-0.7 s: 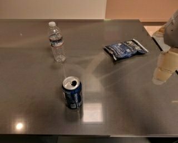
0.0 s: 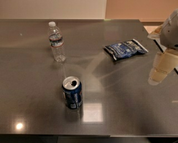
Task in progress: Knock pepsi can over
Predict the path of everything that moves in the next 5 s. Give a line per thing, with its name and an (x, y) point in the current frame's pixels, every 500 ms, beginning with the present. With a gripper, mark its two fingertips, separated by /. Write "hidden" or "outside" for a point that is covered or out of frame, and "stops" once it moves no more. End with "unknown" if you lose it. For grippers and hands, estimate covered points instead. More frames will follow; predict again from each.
blue Pepsi can: (73, 93) (73, 93) (73, 93) (73, 93) (73, 93) (73, 93) (73, 93) (72, 93) (75, 89) (81, 82) (91, 73)
robot gripper: (152, 84)/(148, 37) (137, 86)/(134, 41) (123, 89)/(120, 46) (108, 96)/(104, 54) (95, 100)/(90, 58) (83, 107)/(76, 63) (75, 113)/(67, 67) (67, 106)/(62, 77) (66, 98)/(63, 77) (71, 89)/(69, 73) (81, 80)/(79, 64)

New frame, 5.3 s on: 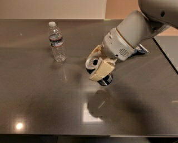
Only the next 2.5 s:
blue Pepsi can: (99, 71) (110, 72) (117, 73) (121, 75) (120, 78) (120, 81)
robot gripper: (90, 78)/(87, 62) (101, 81)/(97, 63) (109, 84)/(104, 66) (113, 86)/(107, 69) (116, 91)/(106, 68) (118, 97)/(105, 67)

